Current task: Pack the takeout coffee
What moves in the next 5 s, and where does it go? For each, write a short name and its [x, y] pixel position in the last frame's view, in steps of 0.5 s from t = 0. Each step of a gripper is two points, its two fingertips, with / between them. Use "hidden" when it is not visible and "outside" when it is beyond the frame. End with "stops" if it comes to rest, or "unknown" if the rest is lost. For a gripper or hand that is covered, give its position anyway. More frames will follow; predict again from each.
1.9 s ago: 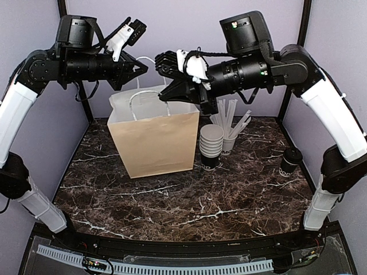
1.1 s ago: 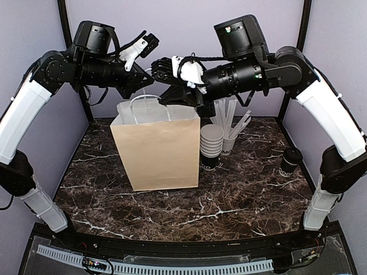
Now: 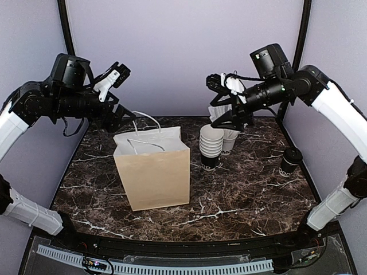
brown paper bag: [153, 168] [153, 168] [153, 168] [157, 164] [161, 160] [172, 171] [182, 187] [185, 189] [173, 175] [162, 164] [162, 164]
cardboard cup carrier: hidden hidden hidden hidden [158, 165] [167, 177] [175, 187] [176, 189] hidden hidden hidden
robot's left gripper: [118, 101]/[135, 117] [117, 117]/[128, 126] [141, 132]/[142, 133] [143, 124]/[144, 125] [147, 130]/[147, 131] [161, 153]/[162, 154] [169, 168]/[174, 178] [173, 166]/[178, 176] [150, 143]/[158, 153] [131, 123]/[146, 137] [108, 107]/[128, 117]
robot's right gripper: [212, 126]/[212, 105] [226, 146]/[225, 127] [230, 149]/[228, 130] [230, 146]/[230, 128] [228, 146]/[228, 128] [226, 148]/[227, 131] [227, 150]/[228, 134] [229, 150]/[230, 134] [241, 136]/[246, 122] [273, 131]/[284, 123] [287, 151]/[303, 145]

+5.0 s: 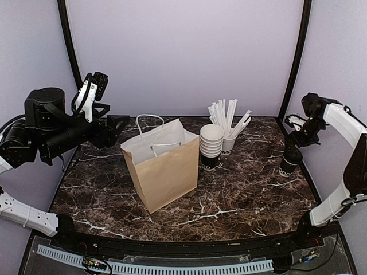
black lidded coffee cup: [290, 162] [290, 162] [275, 160] [251, 171] [238, 187] [239, 192] [239, 192] [239, 192] [239, 192] [240, 191] [232, 161]
robot's left gripper: [109, 107]/[129, 118] [111, 115]/[131, 127] [110, 113]/[131, 125] [119, 108]/[140, 119] [125, 104]/[146, 113] [130, 103]/[150, 112] [129, 105]/[150, 114] [129, 105]/[150, 114] [130, 105]/[151, 113] [130, 105]/[151, 113] [131, 114]/[148, 120]
robot's right gripper: [287, 152]/[303, 145] [287, 157]/[302, 153] [285, 157]/[297, 153] [254, 168]/[258, 156] [246, 187]/[243, 170] [248, 195]/[242, 172] [240, 192]/[241, 170] [240, 193]/[244, 173] [240, 194]/[243, 175] [242, 193]/[244, 177] [238, 164]/[236, 144]

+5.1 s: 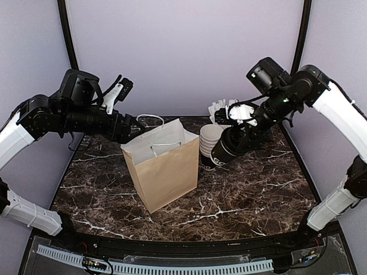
brown paper bag: [162, 164] [166, 163] [170, 162] [173, 161] [179, 168] [186, 176] [186, 176] [186, 176] [186, 176] [184, 174] [183, 171]
cardboard cup carrier: hidden hidden hidden [173, 168] [176, 171] [179, 174] stops
black lidded coffee cup: [227, 147] [216, 143] [205, 140] [194, 136] hidden hidden hidden hidden hidden hidden hidden
robot's left gripper: [129, 123]/[144, 129] [130, 125]/[143, 131] [146, 138]/[146, 138] [156, 135]/[156, 135] [170, 143]/[173, 148] [161, 135]/[169, 153] [145, 128]/[158, 133] [164, 147]/[175, 150] [176, 151]/[185, 154] [178, 152]/[186, 155] [179, 152]/[187, 155]
robot's right gripper: [238, 151]/[235, 129] [232, 123]/[233, 100] [219, 110]/[221, 87] [210, 135]/[206, 110] [207, 170]/[199, 144] [214, 184]/[204, 160] [212, 179]/[204, 155] [209, 178]/[201, 156] [203, 173]/[195, 152] [201, 177]/[193, 157] [198, 174]/[191, 155]

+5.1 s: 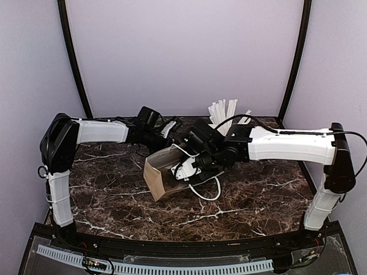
brown paper bag: [182, 170] [181, 175] [181, 186] [179, 187] [178, 188] [179, 189] [180, 190] [181, 191] [183, 189] [185, 188] [190, 183]
cardboard cup carrier: [178, 175] [177, 183] hidden hidden hidden hidden hidden hidden hidden hidden hidden
robot's left gripper: [179, 152]/[187, 155] [179, 153]/[186, 156] [174, 148]/[181, 151] [172, 146]/[180, 150] [172, 146]/[179, 150] [171, 148]/[178, 151] [170, 149]/[178, 152] [170, 148]/[178, 152] [169, 147]/[177, 151] [167, 144]/[175, 148] [164, 144]/[172, 148]
robot's right gripper: [197, 174]/[189, 155] [194, 179]/[186, 160] [199, 190]/[191, 172] [199, 193]/[191, 174] [199, 194]/[192, 175] [201, 197]/[193, 179] [200, 196]/[192, 178] [199, 196]/[192, 178] [201, 196]/[194, 179] [202, 192]/[195, 174] [202, 190]/[193, 164]

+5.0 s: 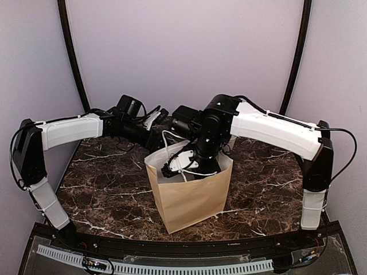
brown paper bag: [189, 183] [195, 184] [194, 184] [194, 183] [182, 175] [161, 163] [161, 165] [164, 173] [170, 192] [172, 190] [172, 174]
cardboard cup carrier: hidden hidden hidden hidden hidden [156, 171] hidden [159, 182] [168, 185] [169, 182] [169, 178]
black lidded coffee cup: hidden hidden [207, 186] hidden hidden [173, 167] [174, 167] [176, 174] [187, 187] [189, 184] [186, 171]
robot's left gripper: [165, 144]/[172, 148] [160, 138]/[168, 143] [160, 128]/[166, 137] [177, 139]/[181, 144] [172, 134]/[173, 135] [154, 123]/[155, 124] [153, 143]/[154, 143] [149, 156]/[149, 157] [159, 183]/[159, 183] [164, 178]/[164, 179] [161, 154]/[161, 154]
robot's right gripper: [202, 190]/[193, 164] [202, 179]/[194, 150] [205, 158]/[199, 123] [228, 131]/[227, 94] [247, 116]/[252, 86] [241, 118]/[247, 89] [239, 120]/[244, 92] [234, 123]/[239, 96] [234, 123]/[239, 96] [235, 123]/[240, 97] [235, 108]/[240, 79]

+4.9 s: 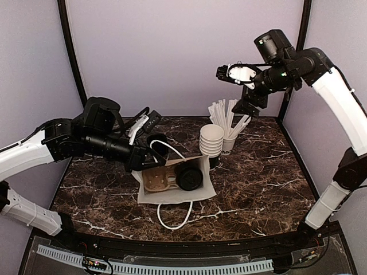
brown paper bag: [174, 180] [167, 154] [160, 148] [157, 147] stops
black lidded coffee cup: [188, 176] [180, 154] hidden hidden hidden hidden hidden hidden hidden hidden hidden
white wrapped straw: [237, 131] [237, 131] [237, 131] [237, 131] [237, 131] [237, 131] [237, 131] [239, 129] [250, 120] [235, 90] [179, 111]
robot's left gripper: [164, 162]/[165, 162] [155, 135]/[156, 135] [142, 120]/[147, 119] [131, 104]/[142, 104] [121, 99]/[132, 99] [119, 102]/[130, 102] [118, 104]/[129, 104] [117, 105]/[129, 105] [124, 109]/[136, 109] [120, 100]/[131, 100] [100, 96]/[111, 94]
robot's right gripper: [234, 111]/[239, 84] [234, 115]/[237, 89] [235, 112]/[239, 97] [243, 109]/[249, 102] [241, 113]/[248, 108] [251, 117]/[259, 113] [248, 121]/[253, 120] [252, 121]/[252, 121] [267, 109]/[267, 109] [265, 77]/[265, 76] [202, 98]/[202, 98]

